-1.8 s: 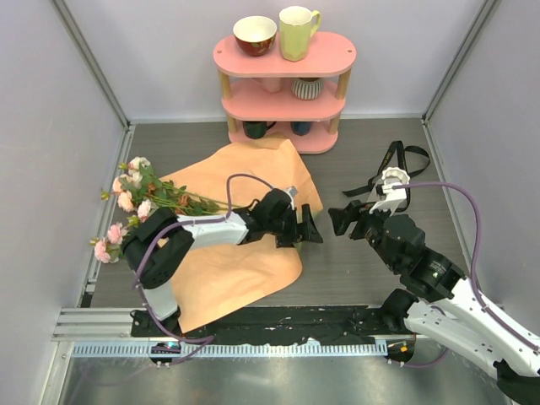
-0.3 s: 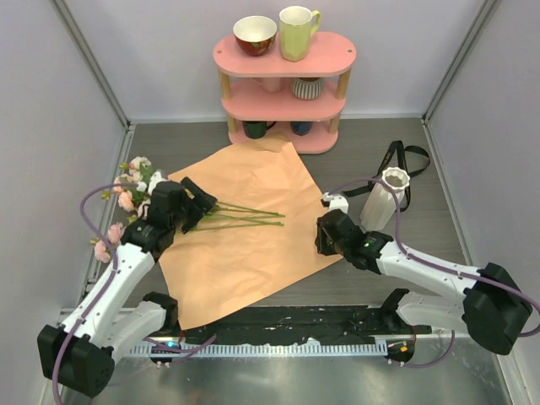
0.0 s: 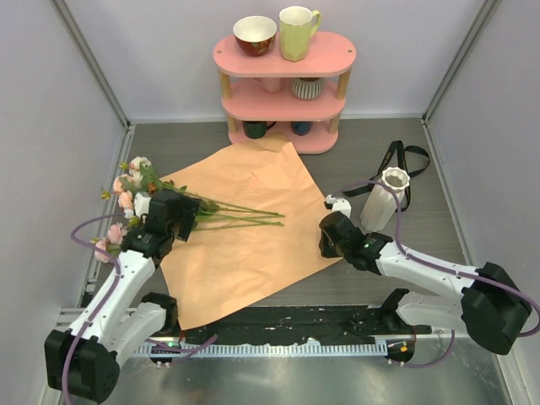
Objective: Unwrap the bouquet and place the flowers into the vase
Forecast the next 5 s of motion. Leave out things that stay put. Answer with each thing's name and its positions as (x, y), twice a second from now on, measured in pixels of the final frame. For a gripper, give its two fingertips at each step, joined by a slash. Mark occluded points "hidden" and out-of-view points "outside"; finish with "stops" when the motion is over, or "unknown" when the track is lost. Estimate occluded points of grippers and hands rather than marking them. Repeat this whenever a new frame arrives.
pink rose stem: (160, 234) (160, 234) (160, 234) (160, 233) (157, 232) (154, 226) (156, 209) (158, 192) (169, 211) (170, 211) (173, 190)
pale pink rose stem: (186, 212) (186, 212) (186, 212) (186, 212) (185, 214) (184, 214) (185, 209) (186, 205) (195, 223) stops
robot's left gripper: (191, 222)/(199, 200) (196, 231)/(195, 218) (196, 235)/(195, 225) (198, 227)/(197, 223) (192, 225)/(192, 224) (184, 217)/(184, 217) (191, 205)/(191, 204) (198, 196)/(199, 195) (208, 221)/(208, 220) (209, 222)/(209, 221) (208, 207)/(208, 206)

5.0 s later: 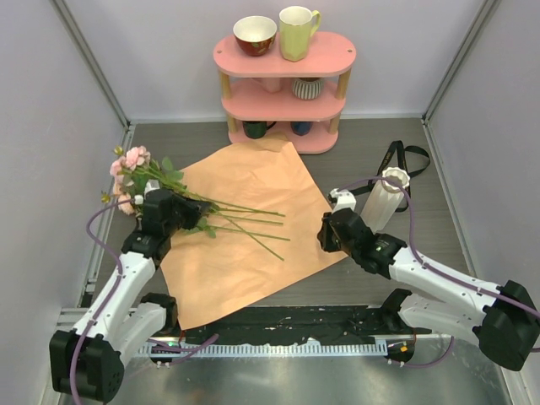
pink rose stem: (174, 187) (222, 179) (271, 171) (293, 166) (295, 165) (351, 137) (408, 109) (465, 80) (423, 104) (419, 120) (418, 120)
robot's left gripper: (208, 204)/(208, 203) (247, 193)/(248, 193) (284, 223)/(284, 224) (288, 229)/(288, 229) (287, 226)/(290, 229) (265, 204)/(283, 219) (261, 204)/(281, 217) (261, 204)/(281, 217) (261, 206)/(281, 217) stops
robot's right gripper: (319, 236)/(322, 235) (294, 219)/(301, 216) (278, 215)/(288, 210) (283, 207)/(288, 205) (287, 203)/(288, 202) (367, 135)/(368, 135) (478, 98)/(479, 98) (443, 109)/(444, 109) (394, 152)/(395, 152) (403, 160)/(404, 160) (403, 160)/(405, 160)

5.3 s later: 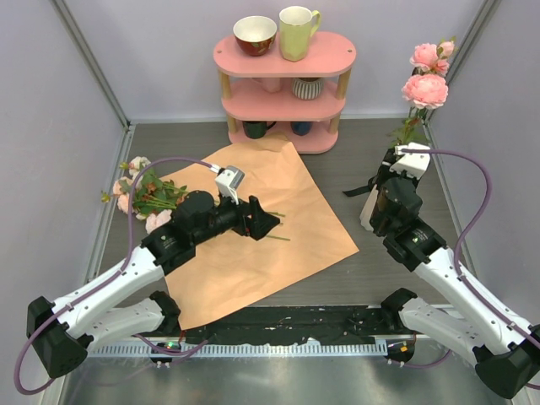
pink rose stem: (415, 116) (400, 108) (397, 105) stops
pale pink rose stem: (196, 224) (196, 224) (196, 224) (196, 224) (196, 224) (195, 223) (178, 209) (190, 178) (246, 177) (270, 181) (274, 184)
robot's left gripper: (258, 208)/(280, 219) (245, 208)/(271, 215) (201, 217)/(224, 201) (198, 244)/(207, 224) (207, 243)/(212, 222) (210, 229)/(211, 223) (197, 212)/(197, 211) (205, 187)/(205, 187) (267, 201)/(268, 201) (277, 214)/(277, 215) (278, 219)/(279, 220)
robot's right gripper: (395, 161)/(410, 166) (392, 159)/(417, 166) (337, 170)/(359, 166) (299, 213)/(314, 204) (305, 213)/(322, 204) (306, 214)/(323, 204) (307, 214)/(323, 205) (298, 219)/(314, 210) (269, 236)/(278, 227) (272, 238)/(279, 229) (273, 238)/(275, 234)

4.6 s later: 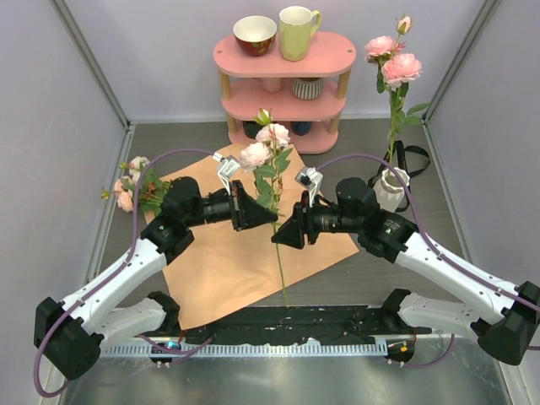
pale pink rose stem: (271, 181) (274, 185) (299, 171) (392, 126) (466, 92) (450, 113) (433, 134) (423, 149) (424, 155) (426, 160) (428, 164)
robot's left gripper: (277, 215)/(277, 216) (279, 219)/(279, 220) (268, 207)/(279, 221) (255, 199)/(271, 215) (256, 201)/(273, 215) (254, 202)/(270, 216) (256, 204)/(273, 216) (257, 205)/(273, 217) (257, 205)/(274, 217) (257, 204)/(275, 214) (214, 200)/(237, 189)
robot's right gripper: (273, 238)/(278, 230) (272, 237)/(274, 235) (287, 219)/(288, 218) (379, 139)/(381, 139) (421, 127)/(422, 127) (413, 140)/(414, 141) (396, 172)/(397, 172) (397, 175)/(400, 176) (393, 174)/(407, 179) (391, 173)/(416, 181) (335, 188)/(355, 183)

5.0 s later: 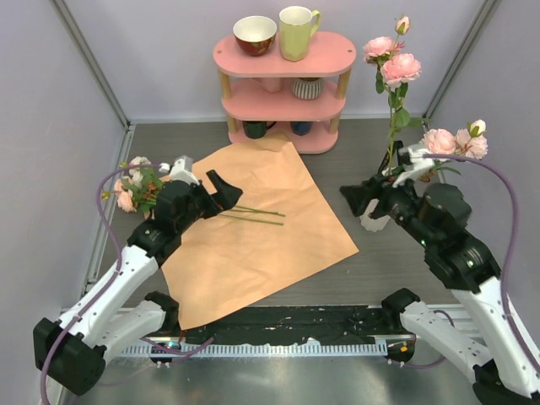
peach rose stem: (171, 206) (171, 206) (171, 206) (171, 206) (171, 206) (164, 200) (173, 176) (193, 142) (245, 149) (297, 157) (309, 160)
robot's left gripper: (217, 199)/(240, 190) (198, 225)/(206, 202) (210, 225)/(210, 208) (207, 220)/(207, 207) (206, 214)/(206, 211) (203, 206)/(203, 205) (180, 193)/(180, 192) (225, 182)/(225, 181) (283, 213)/(283, 213) (291, 222)/(291, 223) (292, 226)/(293, 227)
robot's right gripper: (341, 187)/(362, 182) (280, 236)/(293, 228) (286, 228)/(300, 220) (287, 228)/(301, 221) (287, 228)/(302, 221) (287, 228)/(301, 221) (287, 228)/(302, 221) (287, 227)/(302, 221) (290, 223)/(305, 216) (296, 205)/(307, 202) (292, 203)/(299, 201)

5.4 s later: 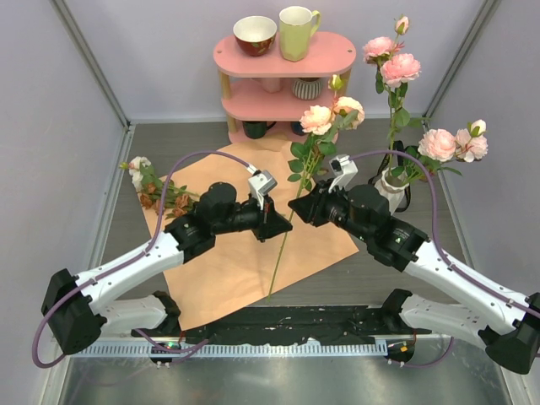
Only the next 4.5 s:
pink rose stem: (394, 104) (394, 104) (394, 104) (394, 104) (394, 104) (394, 104) (394, 104) (390, 105) (383, 107) (377, 109)
peach rose stem: (310, 161) (334, 139) (480, 128) (514, 145) (507, 127) (500, 112) (495, 108) (476, 118) (445, 132) (418, 142)
robot's left gripper: (292, 226)/(293, 226) (278, 207)/(295, 224) (263, 199)/(284, 215) (260, 199)/(282, 214) (259, 199)/(281, 214) (256, 199)/(279, 214) (256, 199)/(278, 215) (255, 201)/(278, 216) stops
robot's right gripper: (291, 202)/(295, 201) (311, 185)/(312, 184) (428, 140)/(429, 141) (488, 141)/(490, 141) (474, 131)/(476, 131) (457, 123)/(458, 124) (465, 119)/(467, 119) (420, 145)/(422, 145) (403, 163)/(405, 163) (399, 168)/(402, 168)

